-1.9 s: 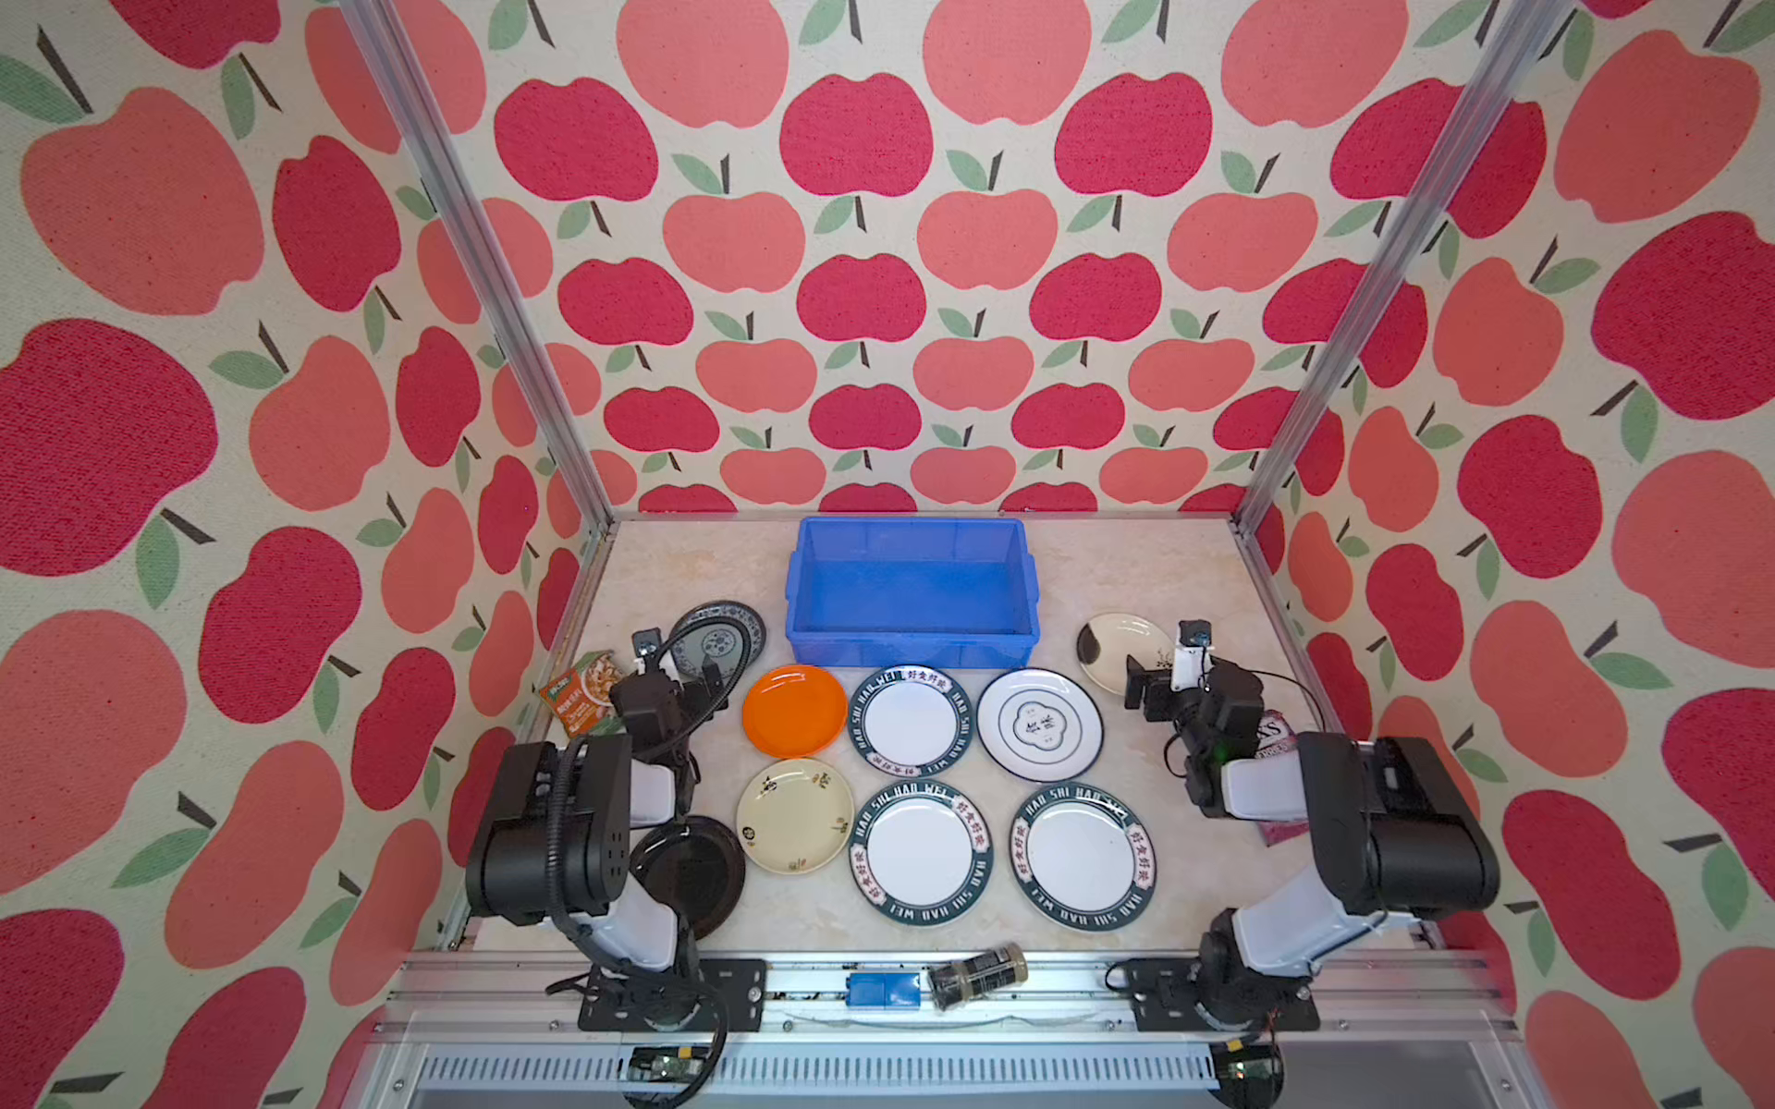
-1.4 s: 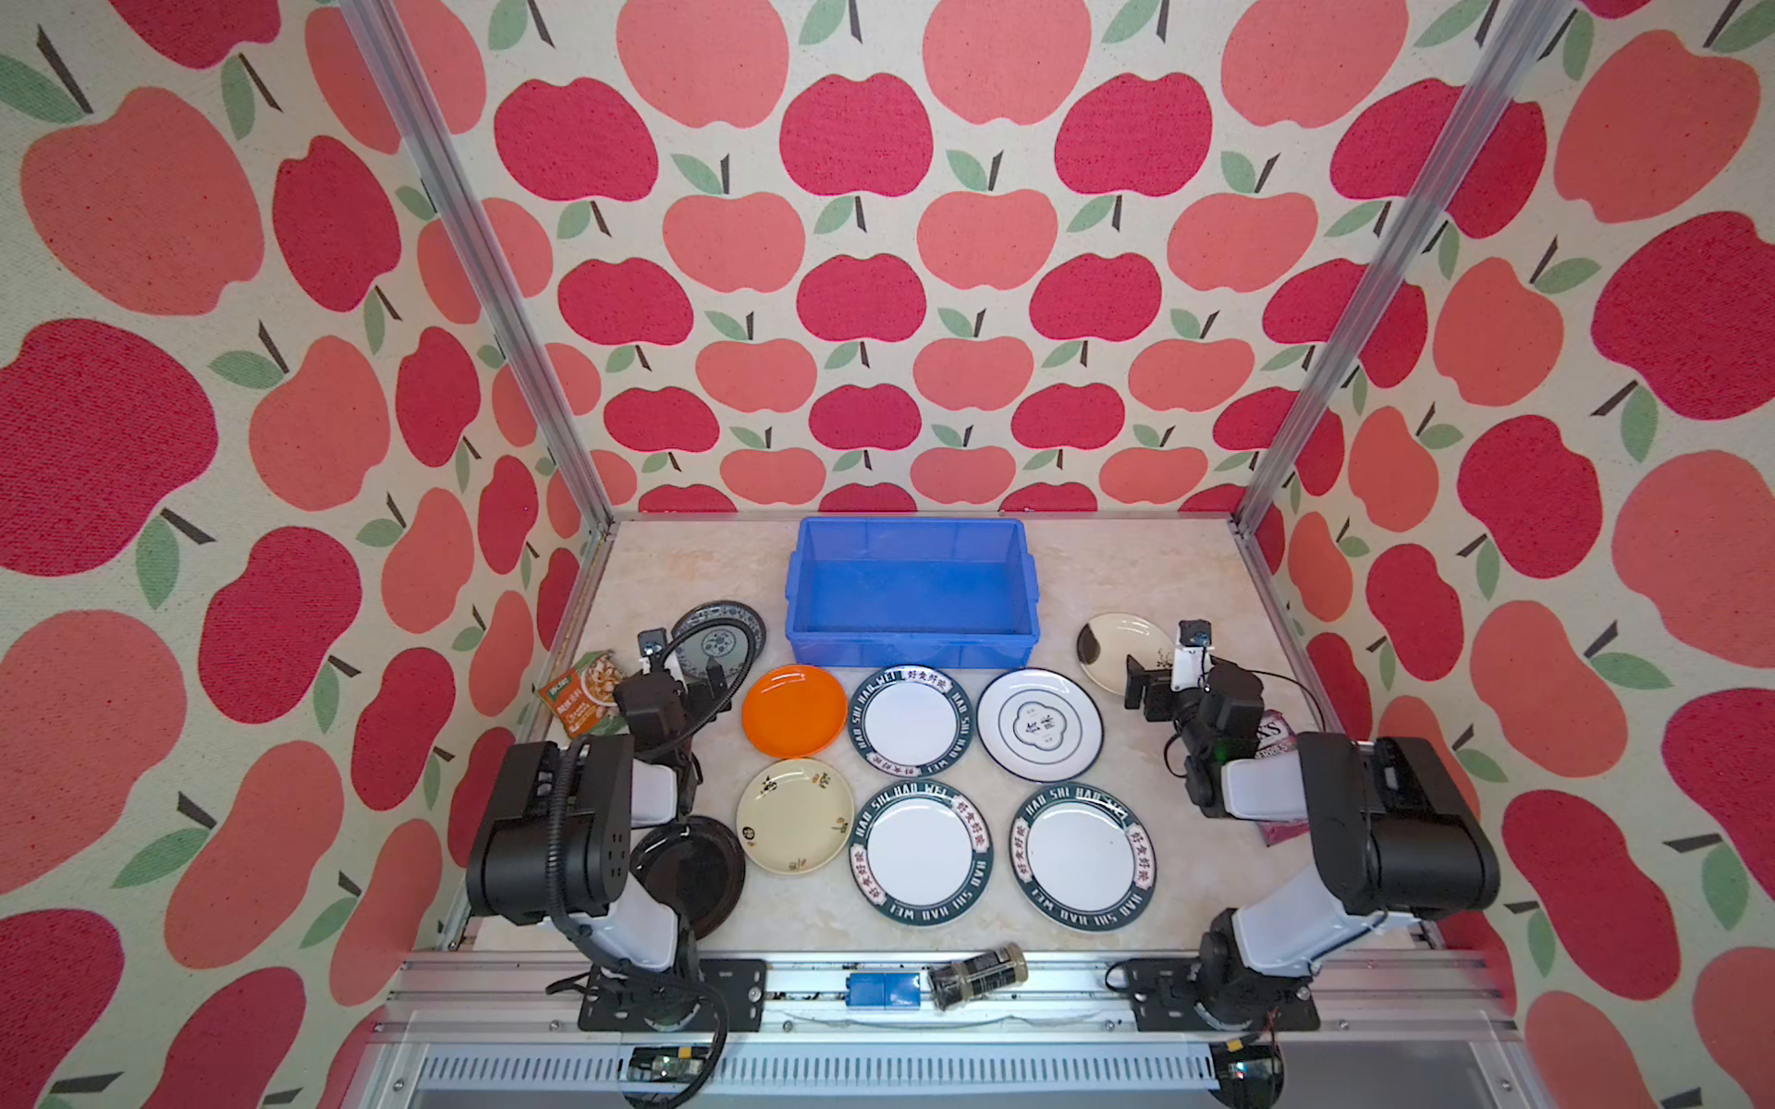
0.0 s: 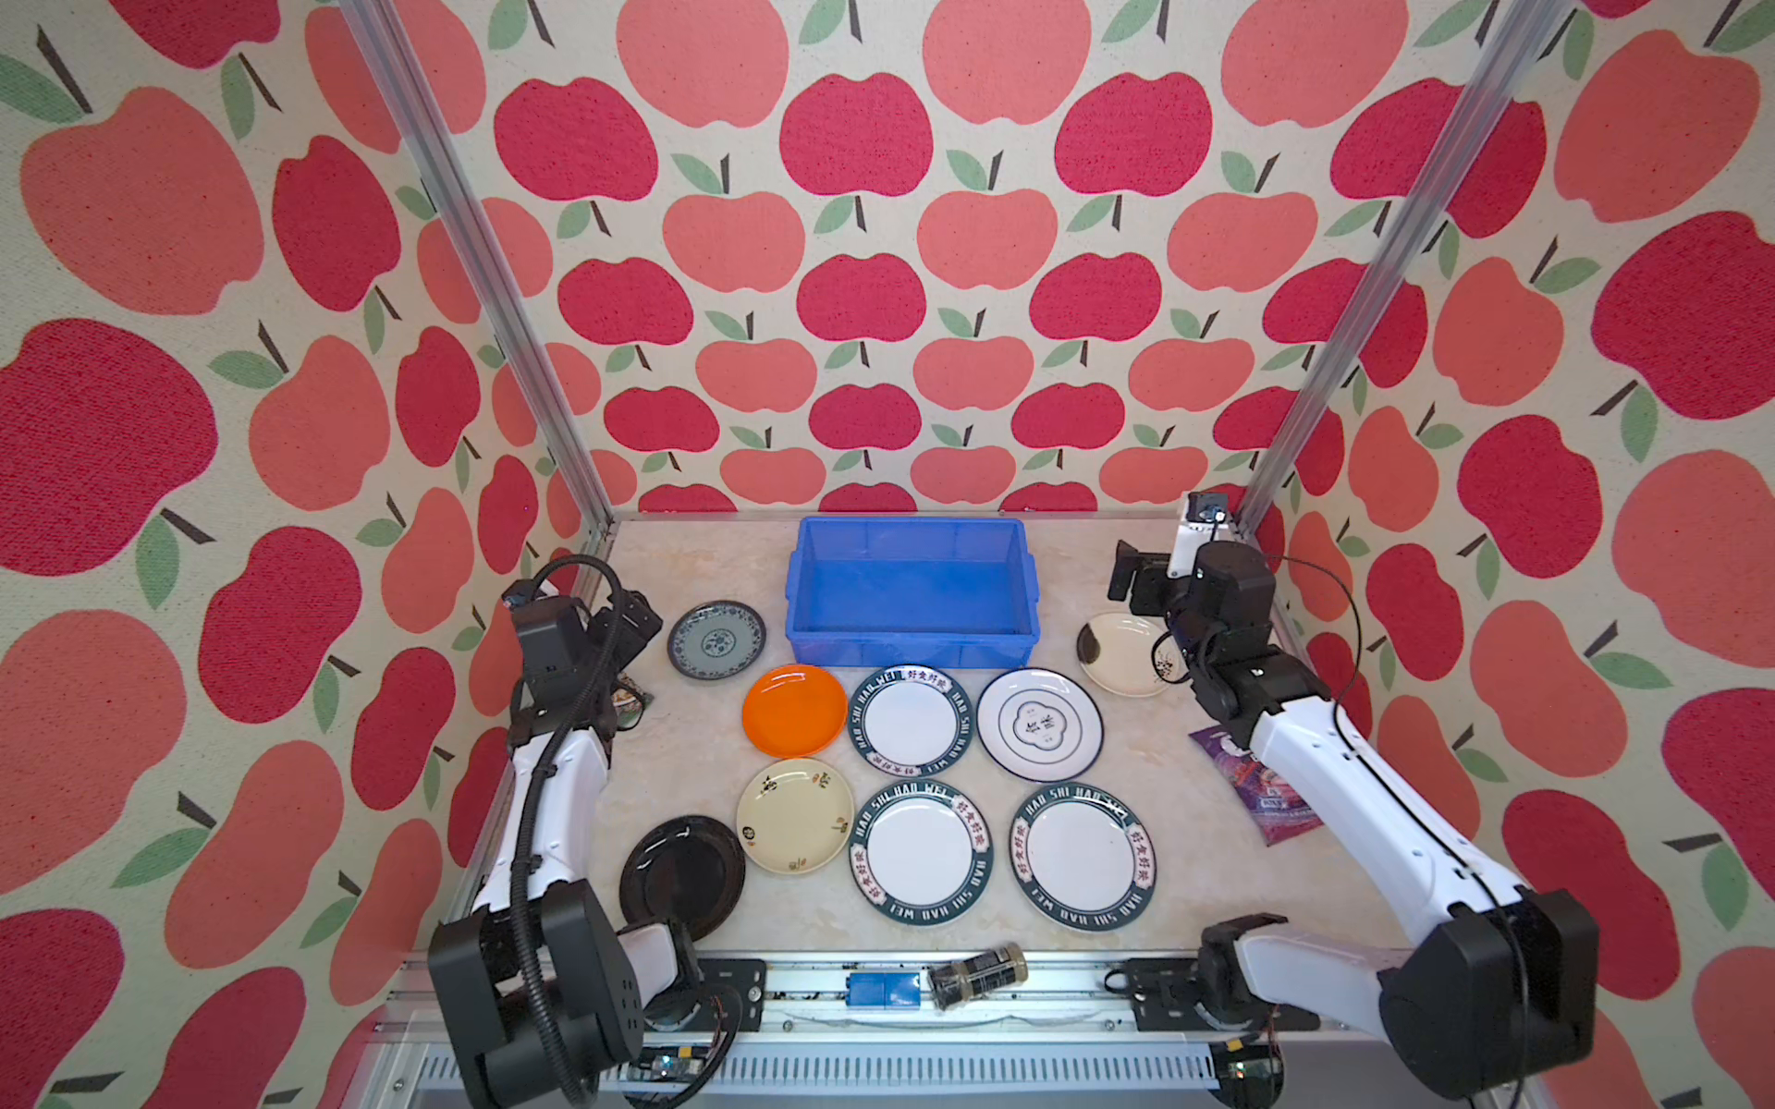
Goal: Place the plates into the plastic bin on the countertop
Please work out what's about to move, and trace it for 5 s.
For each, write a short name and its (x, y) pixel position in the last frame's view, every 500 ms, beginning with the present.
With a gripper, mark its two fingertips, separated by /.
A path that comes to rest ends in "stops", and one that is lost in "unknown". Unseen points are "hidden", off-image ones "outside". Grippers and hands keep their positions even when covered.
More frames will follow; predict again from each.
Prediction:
small blue-green patterned plate: (716, 640) (716, 640) (716, 640) (716, 640) (723, 636) (726, 633) (728, 600) (732, 532) (881, 552) (951, 569) (960, 581)
left gripper: (641, 596)/(605, 588) (672, 638)/(654, 643) (690, 666)/(681, 677) (695, 652)/(687, 666) (696, 646)/(690, 658) (696, 648)/(692, 655) (701, 614)/(699, 620) (710, 538)/(710, 546) (851, 546)/(851, 554) (916, 558)/(916, 566) (925, 568)/(924, 576)
right gripper: (1118, 543)/(1151, 552) (1064, 555)/(1082, 574) (1036, 560)/(1047, 584) (1030, 553)/(1041, 578) (1024, 549)/(1035, 577) (1018, 551)/(1029, 579) (1012, 550)/(1025, 578) (1012, 546)/(1023, 574) (1050, 540)/(1059, 570) (1076, 550)/(1082, 577) (1078, 561)/(1084, 586)

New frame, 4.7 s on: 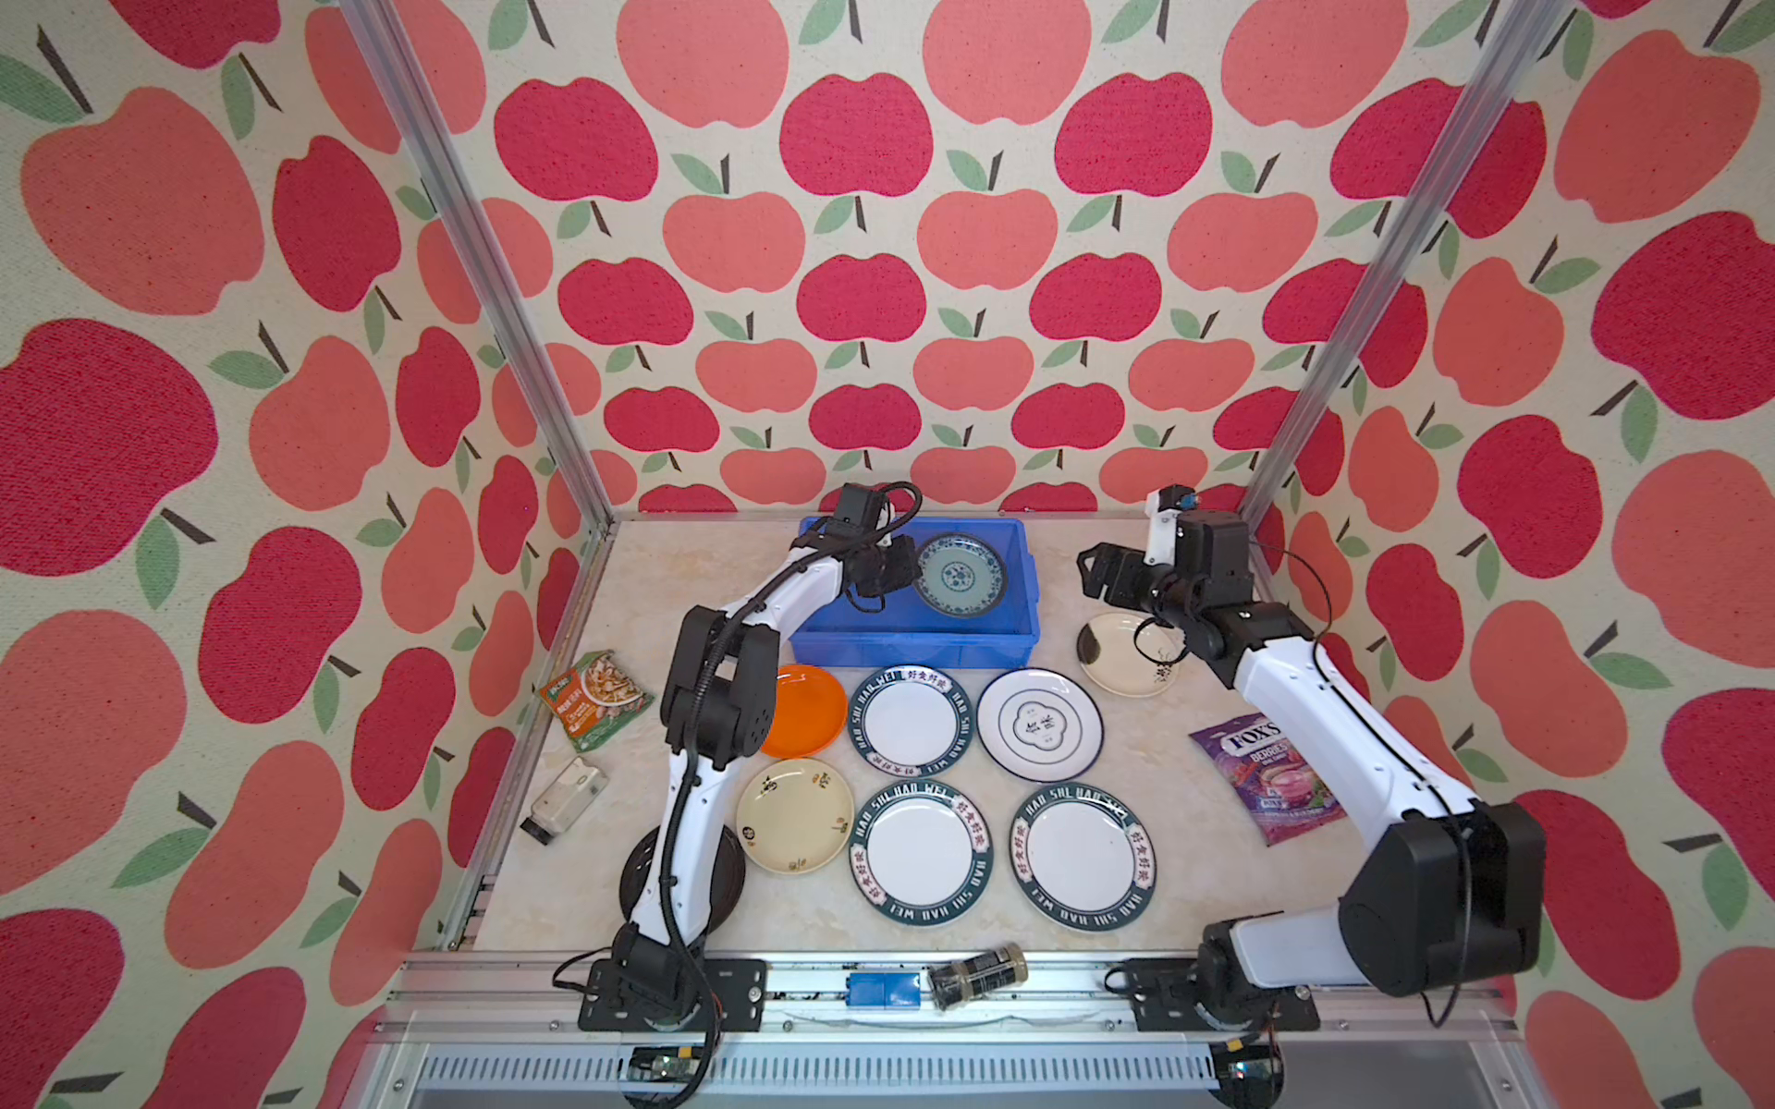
white plate with thin black rim: (1040, 724) (1040, 724) (1040, 724) (1040, 724) (1040, 724) (1040, 724) (1040, 724) (1040, 724) (1040, 723) (1056, 701) (1106, 634)
left gripper: (924, 563)/(924, 571) (926, 572)/(925, 580) (929, 580)/(926, 589) (936, 580)/(926, 597) (931, 541)/(925, 561) (907, 532)/(900, 550) (876, 557)/(862, 574) (862, 560)/(849, 577) (848, 563)/(837, 579) (839, 562)/(828, 579) (823, 560)/(811, 577)
right gripper: (1082, 557)/(1087, 582) (1075, 564)/(1082, 589) (1069, 570)/(1077, 595) (1068, 578)/(1076, 603) (1088, 654)/(1096, 678) (1092, 705)/(1102, 725) (1087, 724)/(1098, 740) (1084, 725)/(1095, 740) (1083, 726)/(1093, 740) (1111, 710)/(1116, 722) (1167, 644)/(1170, 657)

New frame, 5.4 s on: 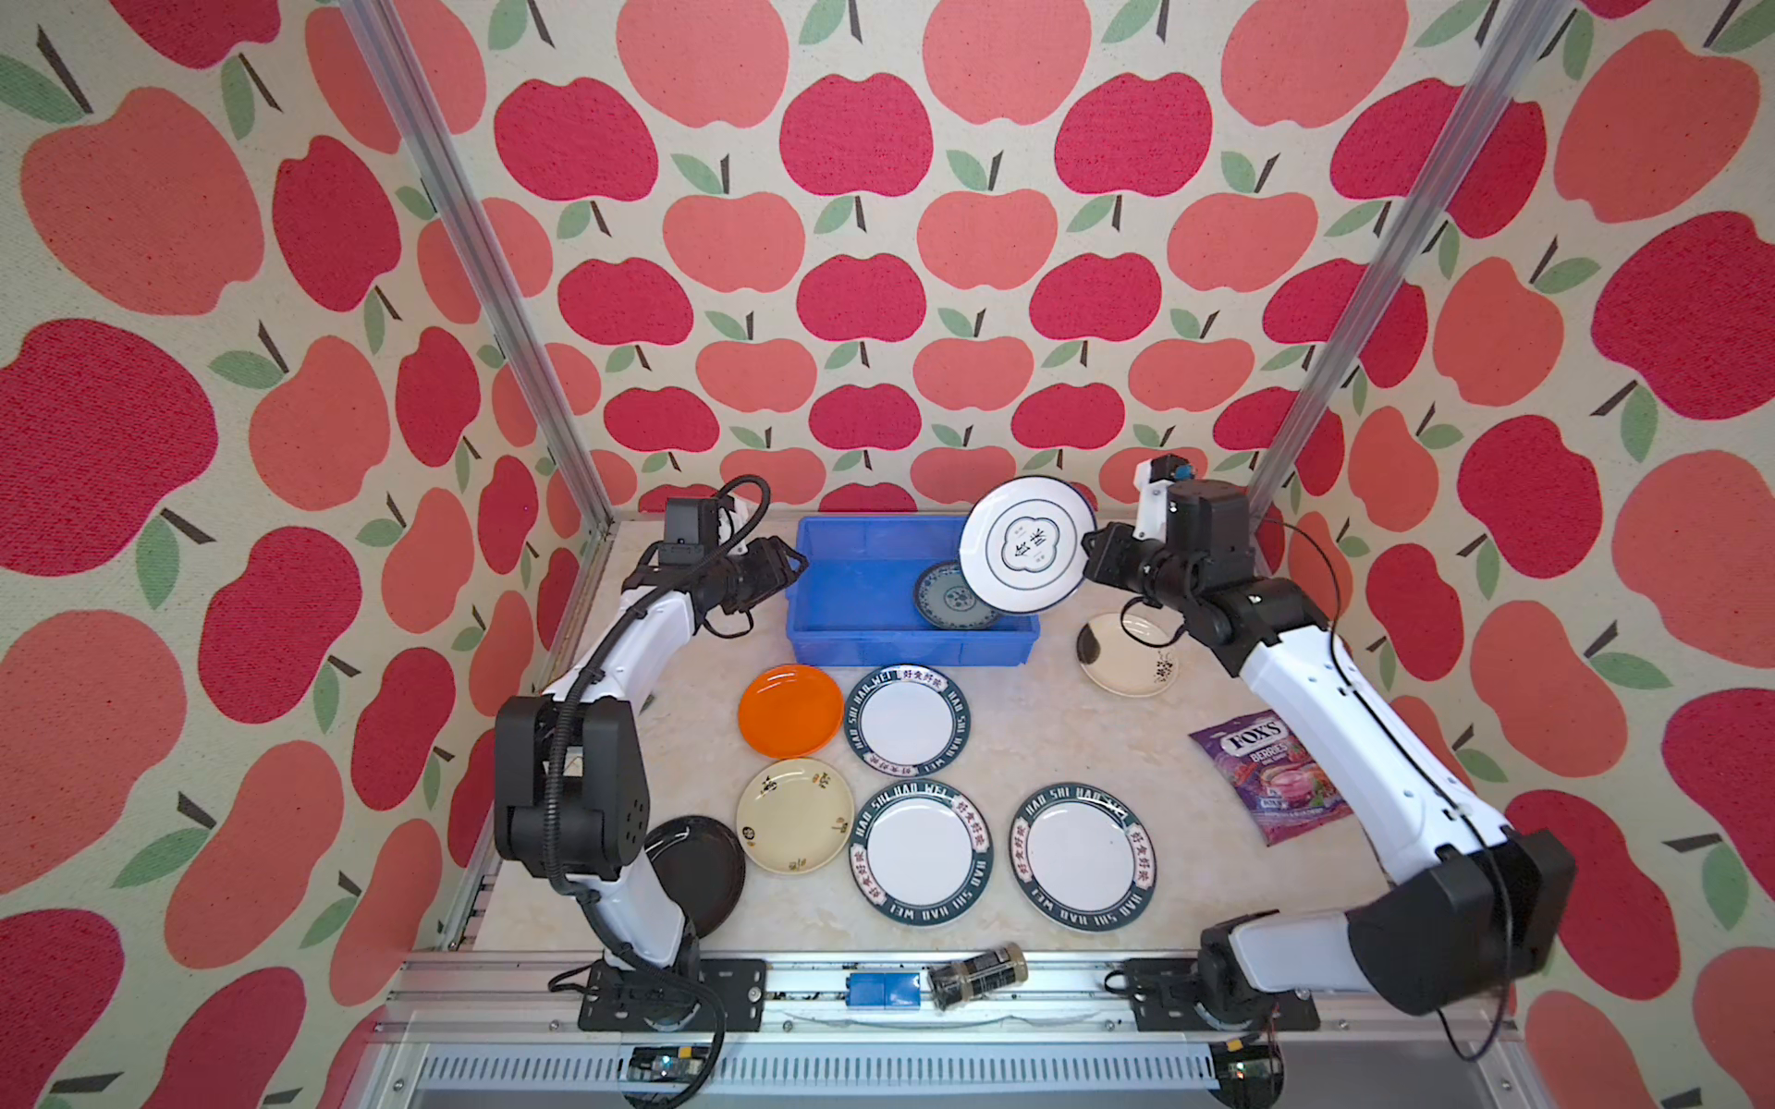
white plate with thin black rim: (1029, 543) (947, 553) (882, 564) (851, 575) (849, 591) stops
left gripper: (807, 560)/(796, 577) (802, 567)/(791, 583) (798, 574)/(787, 591) (796, 583)/(785, 600) (796, 593)/(785, 610) (796, 593)/(785, 610) (799, 593)/(788, 610) (801, 593)/(790, 610) (799, 593)/(787, 610) (796, 595)/(785, 612) (816, 632)/(803, 652)
right gripper: (1084, 538)/(1087, 549) (998, 548)/(1001, 557) (929, 557)/(932, 566) (898, 566)/(901, 575) (893, 577)/(896, 585) (888, 579)/(894, 591) (897, 580)/(903, 599) (914, 582)/(922, 601) (929, 578)/(939, 597) (942, 569)/(954, 589) (948, 584)/(962, 606)

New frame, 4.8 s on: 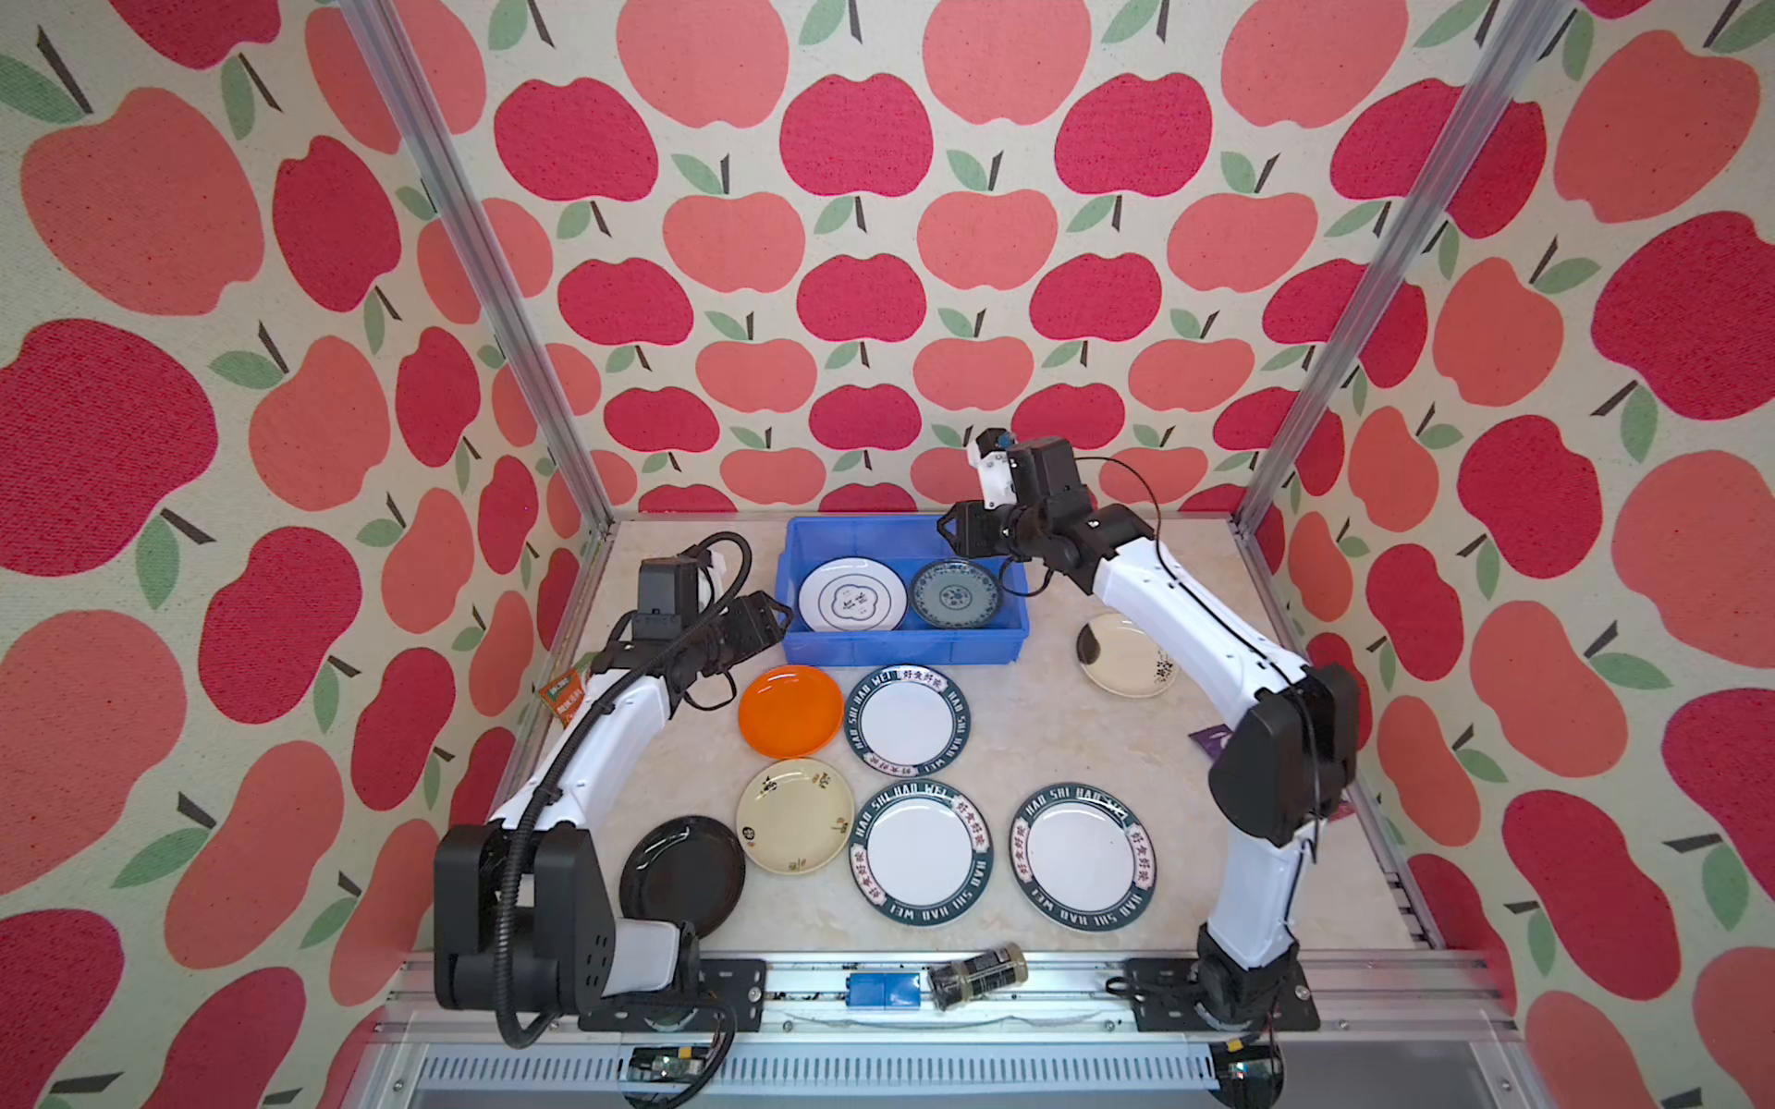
white plate with green lettered rim: (918, 851) (918, 851) (918, 851) (918, 851) (918, 851) (912, 787) (903, 691) (893, 595) (875, 563) (853, 571) (843, 583)
left gripper: (796, 610)/(782, 629) (847, 666)/(835, 685) (885, 709)/(874, 729) (883, 715)/(872, 734) (876, 713)/(865, 733) (861, 695)/(849, 715) (841, 669)/(829, 690) (822, 644)/(808, 665) stops
right gripper: (937, 521)/(951, 546) (963, 678)/(978, 695) (977, 794)/(993, 805) (965, 798)/(978, 808) (963, 804)/(972, 813) (958, 750)/(965, 758) (952, 664)/(957, 672) (945, 578)/(949, 586) (924, 552)/(927, 560) (901, 562)/(903, 571) (889, 574)/(892, 582)

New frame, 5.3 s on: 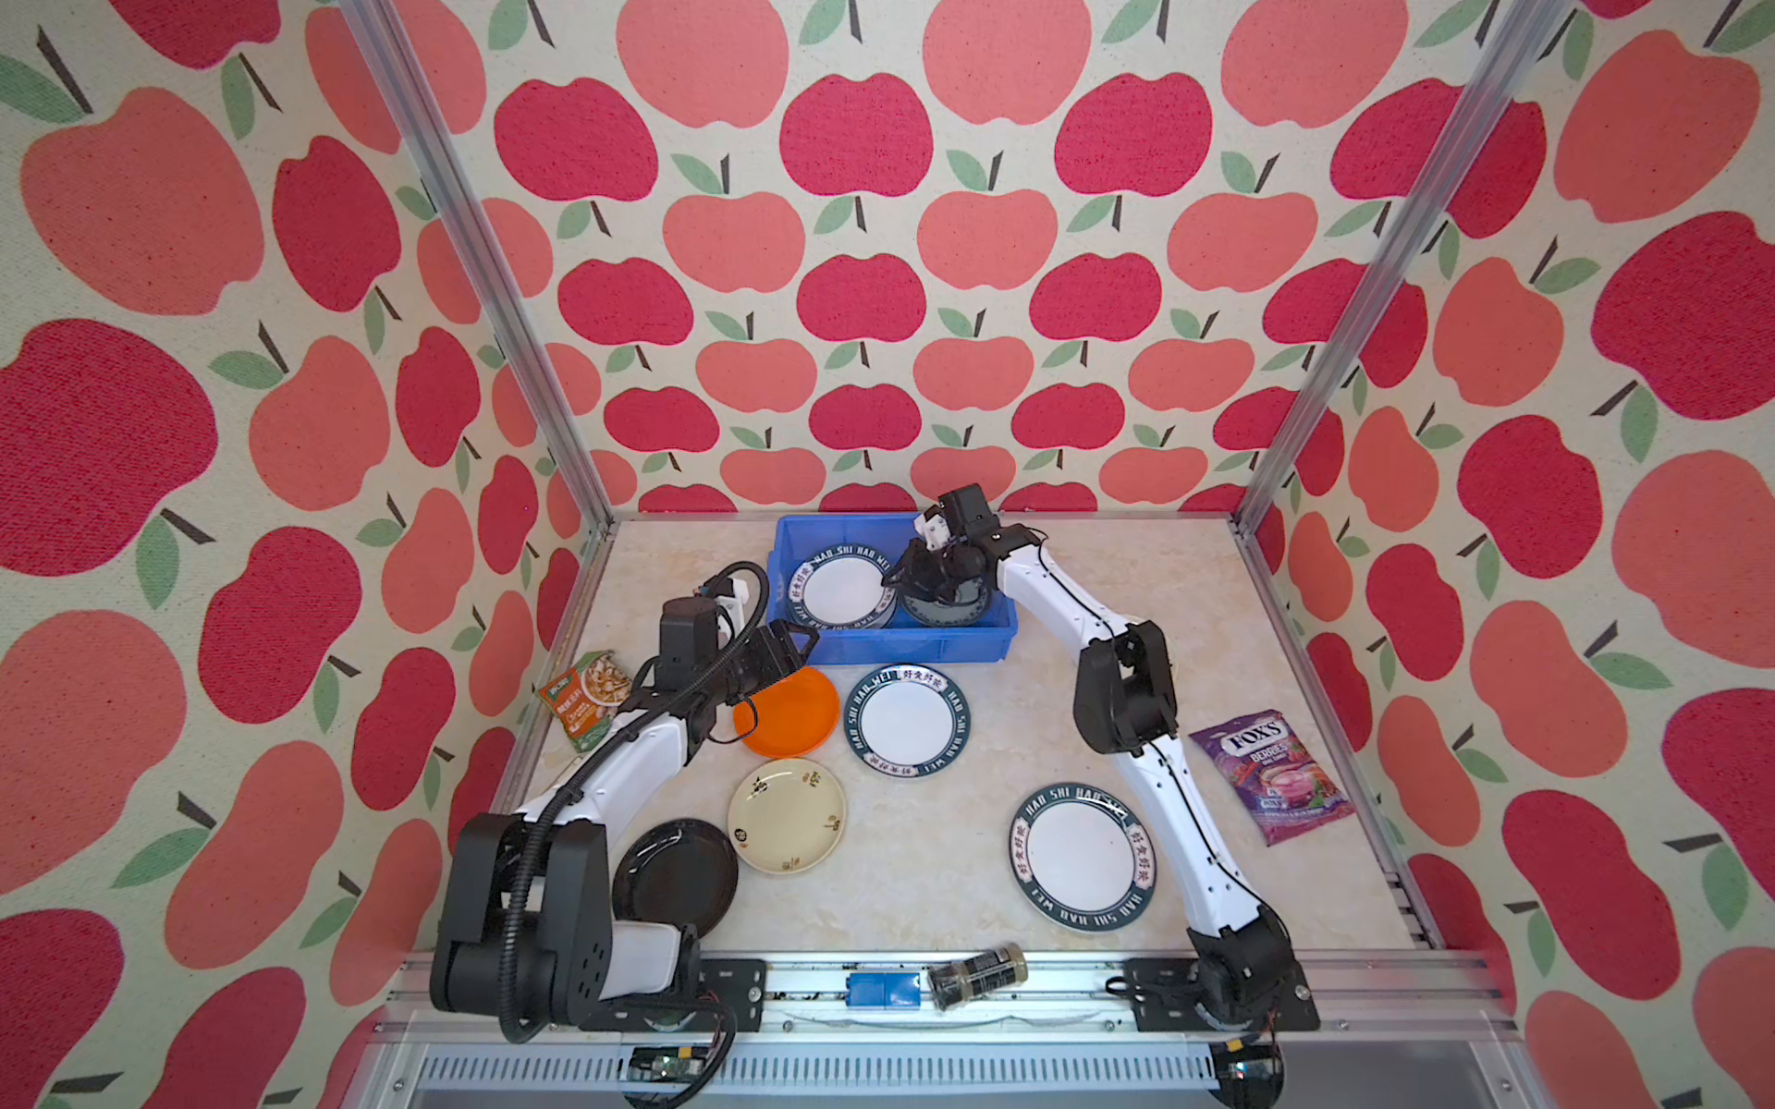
left gripper: (821, 632)/(807, 654) (822, 632)/(808, 654) (824, 632)/(810, 654) (834, 633)/(820, 656) (863, 637)/(849, 660) (1012, 710)/(998, 729) (1034, 785)/(1018, 798) (1037, 810)/(1023, 818) stops
right gripper: (887, 577)/(890, 585) (890, 579)/(896, 589) (898, 577)/(906, 593) (900, 568)/(912, 586) (927, 527)/(944, 546) (1046, 588)/(1059, 613) (1112, 632)/(1129, 657) (1112, 646)/(1129, 671) stops

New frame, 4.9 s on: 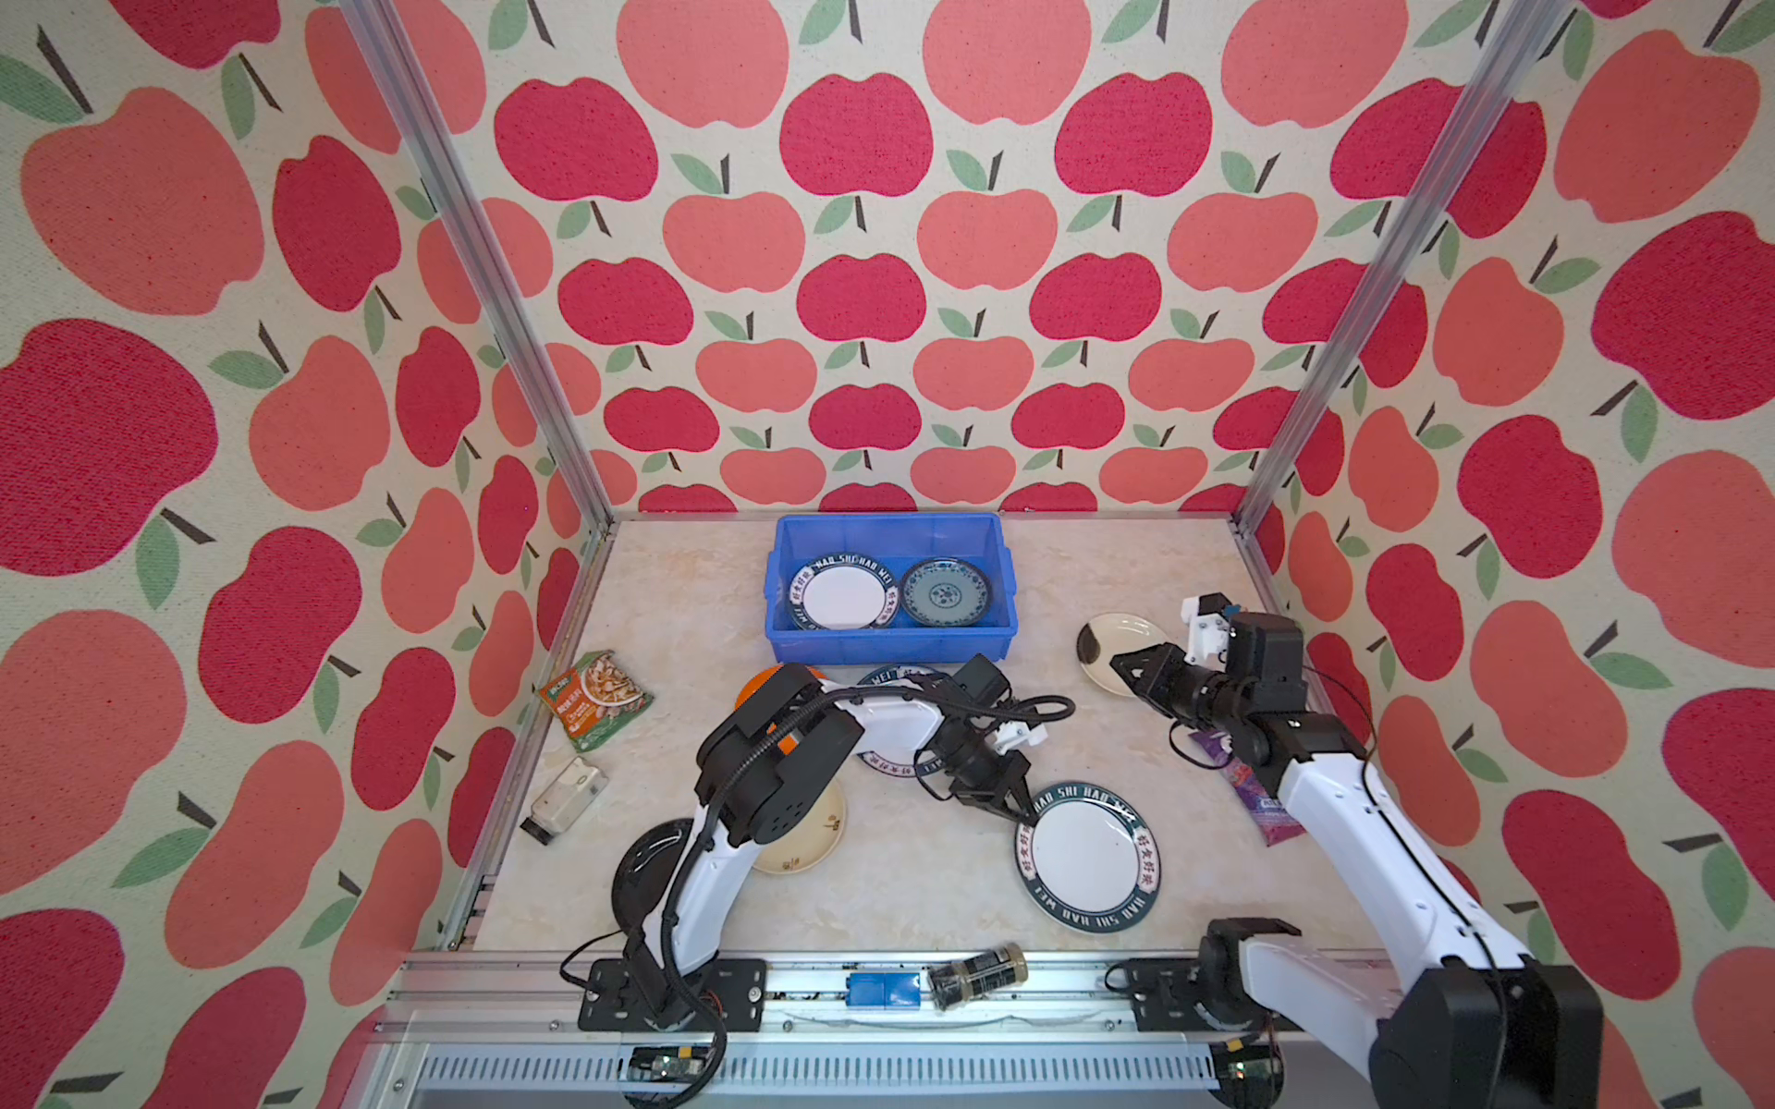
white plate with green lettered rim: (1087, 854) (1048, 749) (985, 660) (970, 618) (937, 595) (904, 573) (869, 571) (844, 578) stops
left gripper: (1037, 815)/(1029, 821) (994, 724)/(989, 732) (929, 657)/(926, 665) (914, 625)/(910, 635) (876, 609)/(870, 626) (839, 593)/(829, 616) (825, 598)/(814, 623) (824, 611)/(813, 636) (825, 614)/(814, 638) (837, 619)/(825, 642) (867, 621)/(853, 645)
right gripper: (1112, 657)/(1129, 682) (1126, 639)/(1143, 666) (1101, 629)/(1118, 657) (1038, 637)/(1051, 656) (1000, 605)/(1008, 619) (961, 573)/(965, 583) (922, 564)/(925, 572) (893, 568)/(896, 576) (892, 574)/(895, 583) (891, 571)/(898, 583) (905, 561)/(918, 577)

